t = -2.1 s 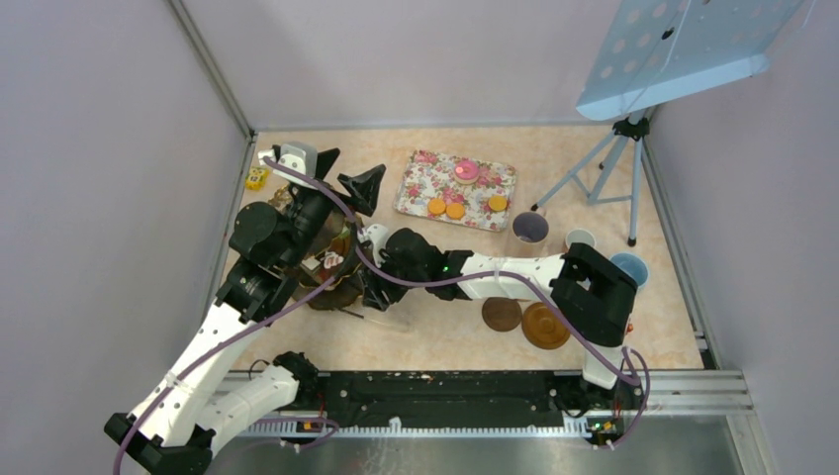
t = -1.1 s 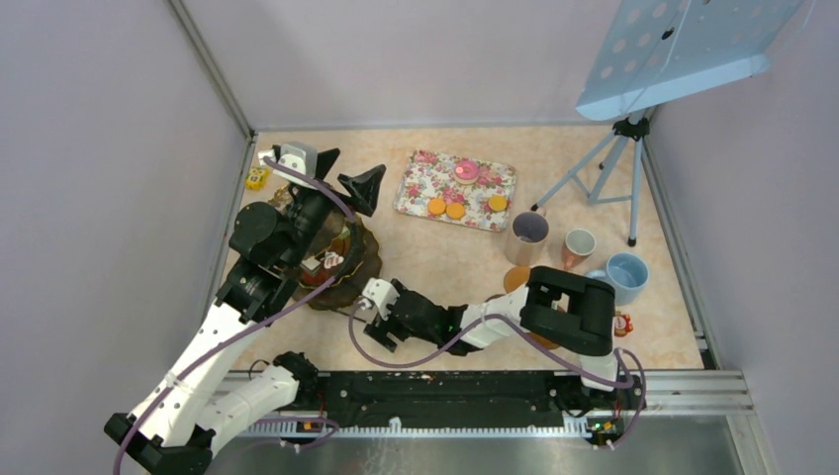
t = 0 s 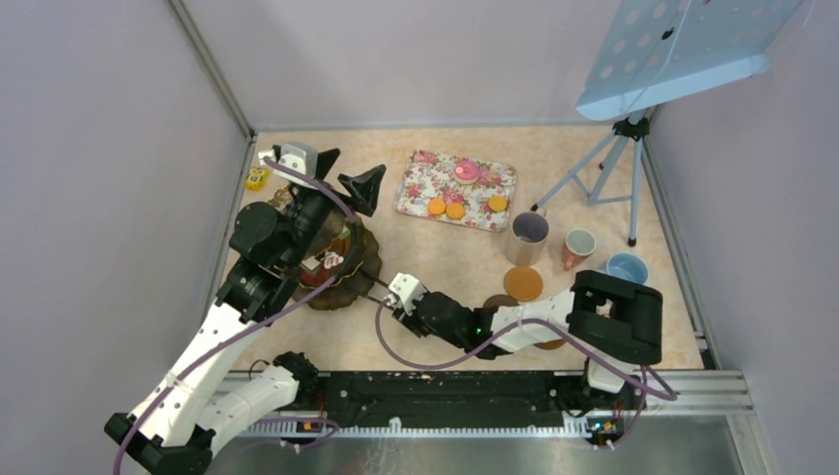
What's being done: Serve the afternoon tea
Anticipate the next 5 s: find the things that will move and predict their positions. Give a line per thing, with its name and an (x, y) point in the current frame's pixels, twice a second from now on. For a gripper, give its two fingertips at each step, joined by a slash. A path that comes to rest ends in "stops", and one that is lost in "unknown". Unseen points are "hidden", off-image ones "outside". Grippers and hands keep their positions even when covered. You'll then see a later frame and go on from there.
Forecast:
pink round cake: (465, 171) (465, 171) (465, 171) (465, 171) (465, 171) hidden hidden (465, 171) (465, 170) (453, 171) (395, 236)
black-tipped metal tongs: (396, 300) (437, 259) (477, 217) (486, 202) (484, 200) (482, 200) (481, 200) (481, 200) (481, 198) (474, 206) (429, 266)
robot's right gripper: (402, 312)/(410, 299) (438, 286)/(448, 277) (479, 214)/(494, 210) (480, 205)/(495, 201) (478, 205)/(495, 201) (476, 202)/(494, 197) (473, 215)/(496, 208) (479, 218)/(495, 213) (485, 213)/(492, 211) (475, 224)/(482, 220) (440, 282)/(446, 275)

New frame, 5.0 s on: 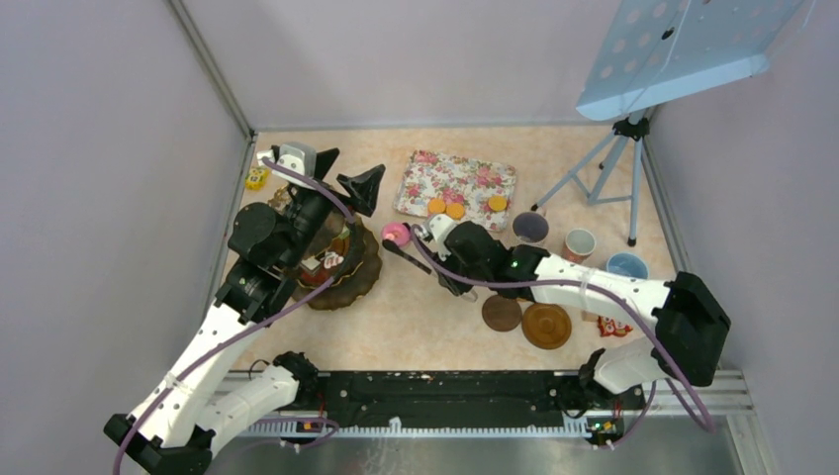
pink round cake: (396, 235) (378, 252) (364, 257) stops
black-tipped metal tongs: (430, 265) (413, 277) (398, 276) (396, 276) (396, 276) (396, 276) (399, 277) (406, 276) (411, 278) (431, 264) (452, 234)
robot's right gripper: (443, 279)/(449, 272) (424, 294)/(429, 287) (407, 287)/(412, 280) (405, 289)/(411, 280) (402, 288)/(408, 278) (402, 288)/(409, 276) (405, 292)/(414, 278) (413, 287)/(422, 273) (414, 287)/(423, 273) (436, 272)/(447, 259) (464, 220)/(478, 214)

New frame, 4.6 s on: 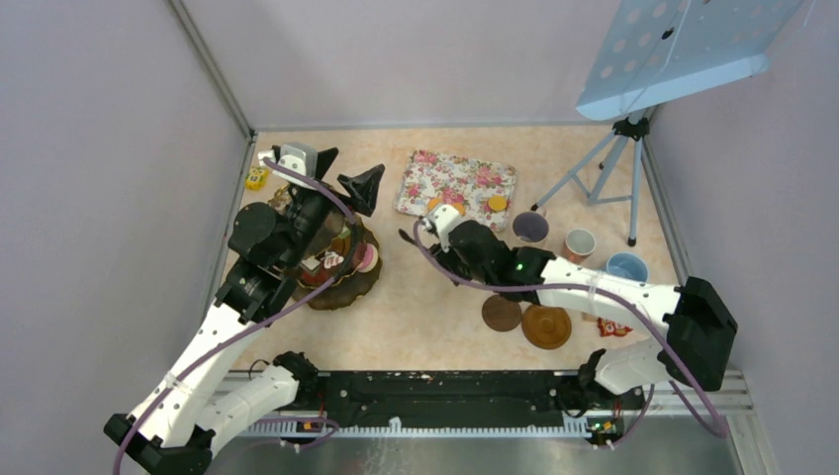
orange biscuit: (437, 206) (437, 206) (435, 205) (429, 201) (416, 185) (402, 169) (384, 159) (341, 176) (328, 191) (324, 207) (321, 216)
black-tipped metal tongs: (442, 256) (455, 228) (461, 213) (457, 212) (444, 200) (432, 188) (415, 179) (374, 192) (368, 198) (372, 201) (416, 194)
robot's left gripper: (336, 150)/(381, 165) (336, 150)/(381, 165) (336, 150)/(380, 165) (336, 150)/(380, 165) (336, 150)/(380, 165) (334, 150)/(379, 166) (314, 139)/(361, 155) (282, 140)/(328, 152) (290, 140)/(336, 152) stops
robot's right gripper: (446, 262)/(457, 251) (462, 219)/(475, 213) (453, 221)/(466, 213) (450, 224)/(462, 217) (450, 222)/(460, 216) (452, 209)/(461, 203) (418, 196)/(428, 188) (384, 213)/(393, 204) (371, 226)/(379, 216) (371, 223)/(382, 210) (420, 205)/(433, 195)

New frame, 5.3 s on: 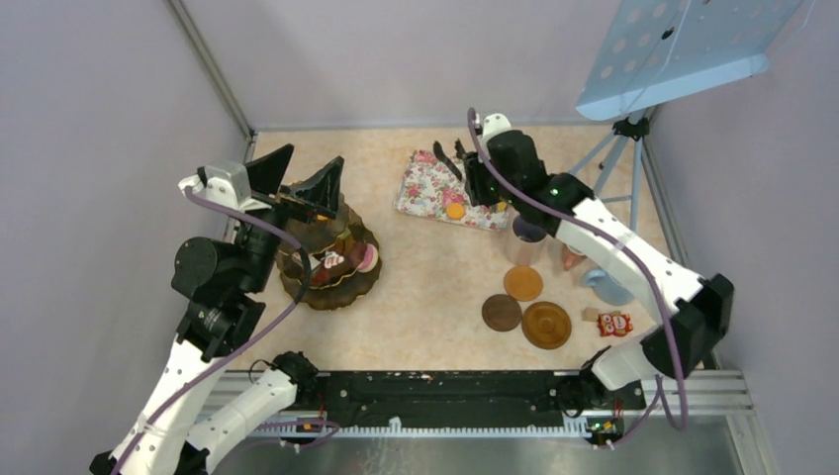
orange biscuit: (455, 210) (455, 210) (455, 210) hidden hidden hidden (296, 241) stops
black-tipped metal tongs: (468, 181) (480, 214) (477, 216) (473, 218) (439, 224) (387, 231) (350, 241) (349, 241) (407, 211) (481, 191) (504, 213)
robot's right gripper: (467, 187)/(481, 182) (469, 220)/(483, 214) (466, 222)/(481, 217) (463, 228)/(476, 222) (463, 216)/(474, 211) (413, 223)/(422, 213) (359, 261)/(365, 250) (354, 256)/(363, 240) (426, 228)/(437, 215) (482, 206)/(496, 202) (502, 219)/(517, 217)

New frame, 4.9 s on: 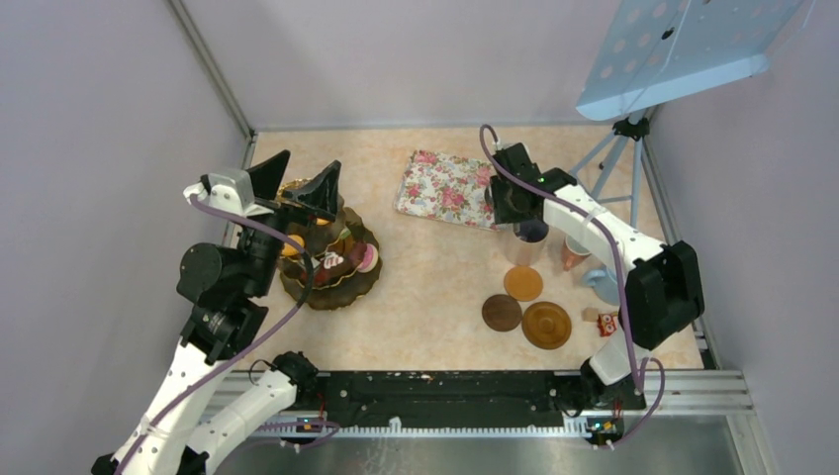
black-tipped metal tongs: (505, 213) (502, 213) (493, 201) (490, 202) (488, 204) (473, 208) (465, 206) (468, 230) (469, 243) stops
robot's right gripper: (502, 217)/(517, 215) (499, 219)/(514, 217) (488, 220)/(503, 218) (485, 212)/(501, 211) (480, 216)/(495, 217) (463, 224)/(475, 225) (456, 217)/(473, 215) (460, 223)/(476, 220) (461, 253)/(485, 247) (463, 259)/(484, 254) (469, 253)/(482, 251)

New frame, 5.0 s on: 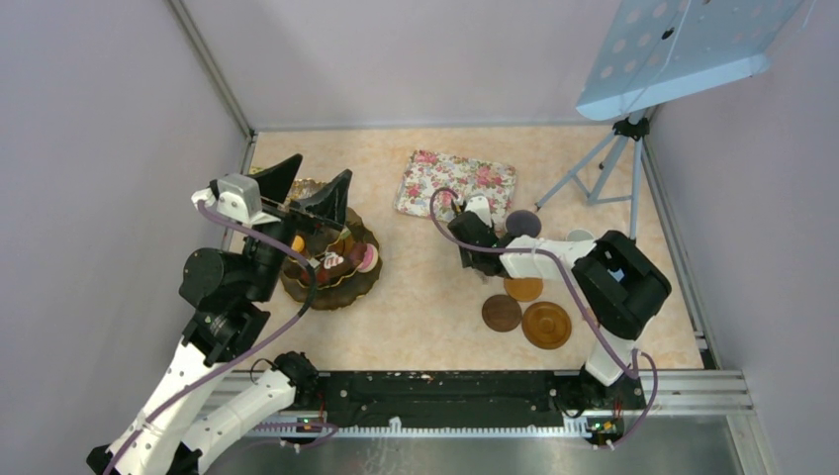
orange biscuit: (460, 207) hidden hidden hidden hidden (446, 180) (395, 201) (344, 222) (314, 228) (316, 234) (316, 236)
black-tipped metal tongs: (469, 241) (468, 224) (469, 217) (469, 217) (469, 215) (461, 207) (421, 225) (382, 242) (357, 249) (355, 247) (365, 238)
robot's left gripper: (302, 156)/(349, 169) (302, 156)/(349, 169) (302, 156)/(349, 169) (302, 156)/(349, 169) (302, 156)/(349, 169) (301, 154)/(350, 166) (319, 148)/(366, 157) (304, 141)/(351, 149) stops
robot's right gripper: (470, 253)/(482, 251) (469, 234)/(483, 231) (468, 233)/(483, 230) (471, 234)/(484, 230) (470, 231)/(481, 228) (465, 217)/(477, 214) (432, 223)/(442, 215) (387, 270)/(394, 259) (374, 268)/(381, 257) (373, 268)/(383, 254) (378, 260)/(387, 247)

